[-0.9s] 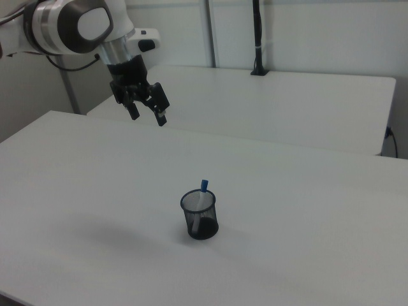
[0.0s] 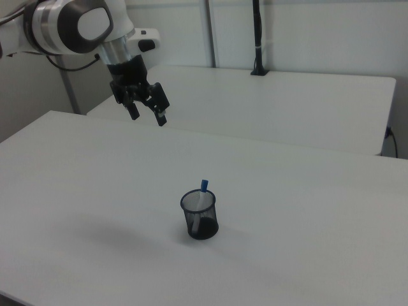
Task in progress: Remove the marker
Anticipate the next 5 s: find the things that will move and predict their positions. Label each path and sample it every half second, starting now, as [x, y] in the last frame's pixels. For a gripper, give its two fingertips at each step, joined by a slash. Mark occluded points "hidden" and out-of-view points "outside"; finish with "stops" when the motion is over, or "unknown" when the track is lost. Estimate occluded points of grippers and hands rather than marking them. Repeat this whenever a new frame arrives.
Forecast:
blue and white marker: [200, 207] [200, 207] [200, 207] [200, 207] [200, 207] [202, 208] [198, 203] [179, 182] [161, 161] [148, 168] [138, 185]
gripper: [163, 124]/[139, 118] [168, 124]/[142, 119] [191, 135]/[159, 136] [209, 166]/[179, 166] [215, 178]/[188, 177] [216, 185]/[197, 183] [211, 186]/[205, 186] [202, 164]/[196, 164] [176, 129]/[170, 128] [147, 159]/[143, 157] [141, 177]/[137, 175]

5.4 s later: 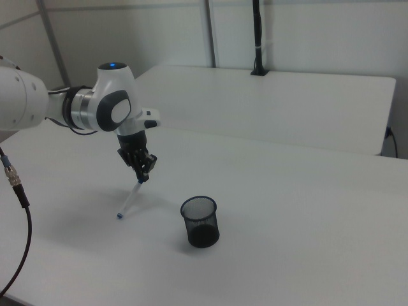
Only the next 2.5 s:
blue and white marker: [131, 198] [134, 201] [137, 204] stops
gripper: [146, 180]/[142, 178] [149, 188]/[144, 187] [153, 191]/[139, 188] [156, 175]/[135, 169] [149, 139]/[128, 132] [147, 125]/[125, 117]

